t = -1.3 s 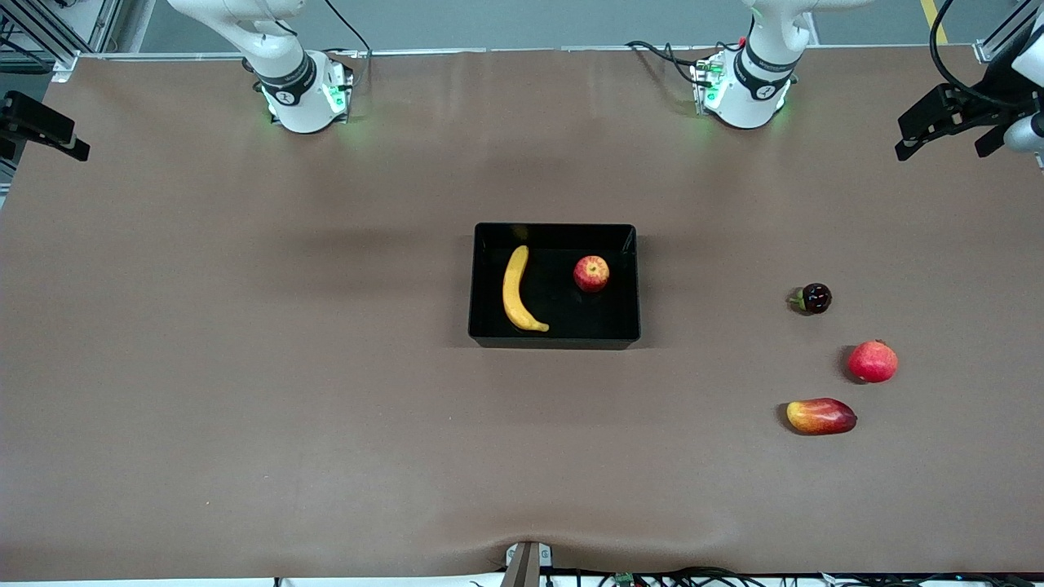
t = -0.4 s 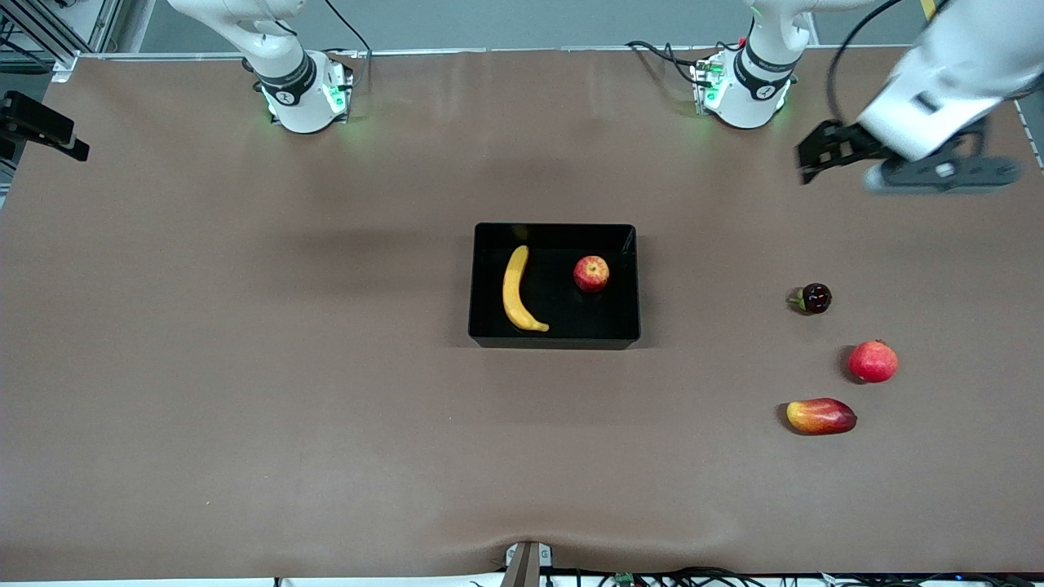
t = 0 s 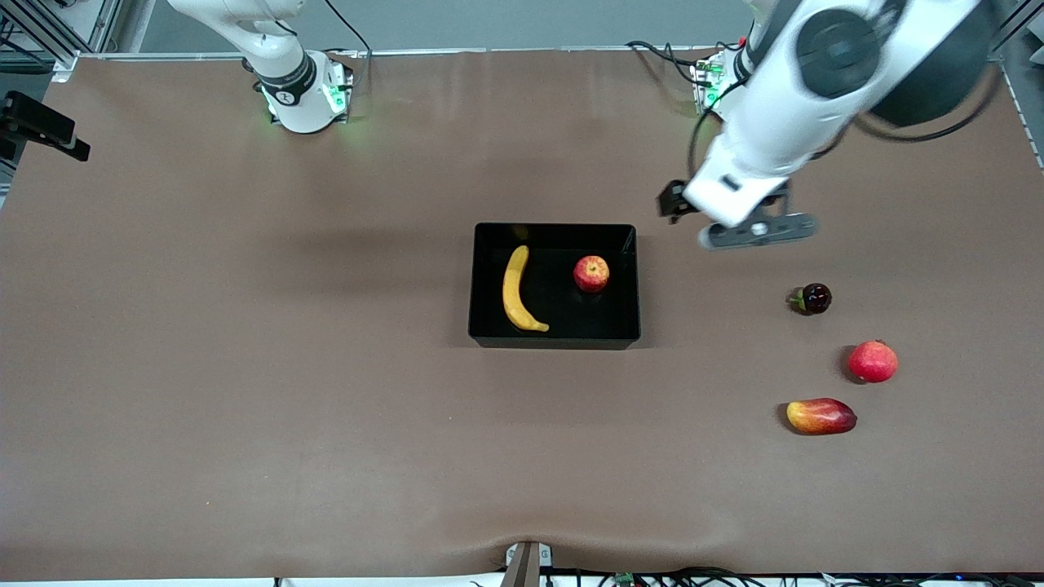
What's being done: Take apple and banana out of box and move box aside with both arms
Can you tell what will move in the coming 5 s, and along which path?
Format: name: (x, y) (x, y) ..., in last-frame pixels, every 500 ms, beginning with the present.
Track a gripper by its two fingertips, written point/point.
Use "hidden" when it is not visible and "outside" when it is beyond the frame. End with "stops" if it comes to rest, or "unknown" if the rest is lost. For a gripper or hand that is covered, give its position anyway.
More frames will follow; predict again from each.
red apple: (592, 272) hidden hidden hidden hidden hidden (660, 305) (756, 335) (787, 351) (798, 359) (803, 361)
robot's left gripper: (671, 220)/(730, 213) (598, 250)/(649, 240) (583, 272)/(626, 258) (574, 278)/(614, 262) (573, 278)/(608, 263) (568, 290)/(599, 277) (631, 304)/(671, 290) (749, 341)/(790, 333) (769, 353)/(808, 345) (778, 361)/(812, 353) (786, 362)/(821, 355)

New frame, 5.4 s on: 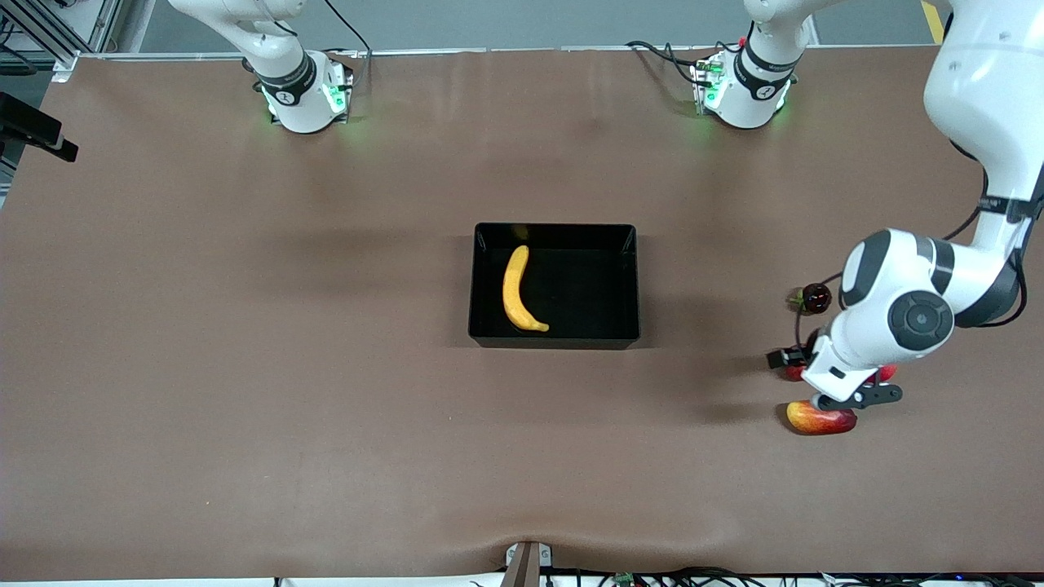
yellow banana: (519, 290) (519, 290) (519, 290) (519, 290) (519, 290) (521, 293) (532, 286) (612, 308) (701, 335) (738, 344) (741, 352)
robot's left gripper: (779, 363)/(826, 355) (655, 324)/(705, 316) (534, 289)/(580, 280) (502, 302)/(544, 295) (498, 303)/(538, 296) (498, 307)/(519, 304) (510, 305)/(529, 301) (581, 320)/(602, 315) (690, 343)/(711, 342) (721, 352)/(741, 352) (718, 356)/(737, 359)
robot's right gripper: (7, 149)/(76, 152) (7, 149)/(76, 152) (7, 149)/(76, 152) (7, 149)/(76, 152) (7, 149)/(76, 152) (7, 149)/(76, 152) (13, 153)/(81, 157) (44, 188)/(109, 188) (183, 262)/(239, 251) (309, 284)/(362, 274) (438, 297)/(487, 297)

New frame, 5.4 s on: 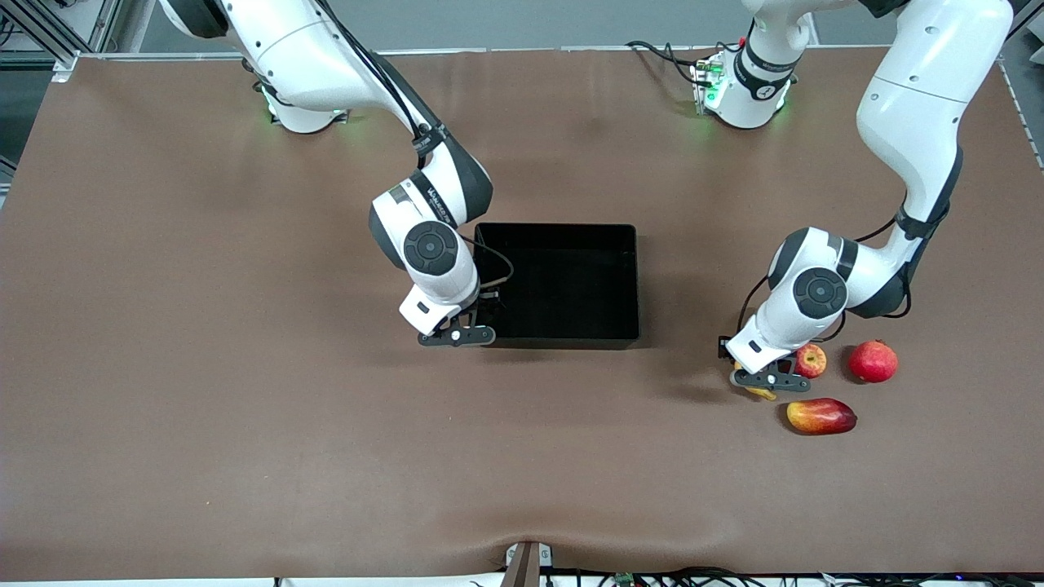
black rectangular box: (555, 285) (555, 285) (551, 287) (414, 286) (267, 282) (239, 303) stops
robot's left gripper: (732, 360)/(750, 362) (729, 363)/(748, 365) (734, 374)/(781, 379) (810, 353)/(871, 348) (843, 280)/(910, 270) (878, 224)/(953, 212) (898, 196)/(971, 187) stops
robot's right gripper: (446, 311)/(491, 308) (469, 299)/(489, 299) (468, 301)/(471, 301) (329, 305)/(332, 304) (171, 306)/(174, 306) (158, 319)/(160, 319) (139, 317)/(151, 316) (91, 324)/(134, 310) (30, 328)/(91, 295) (80, 215)/(149, 211) (29, 149)/(96, 153)

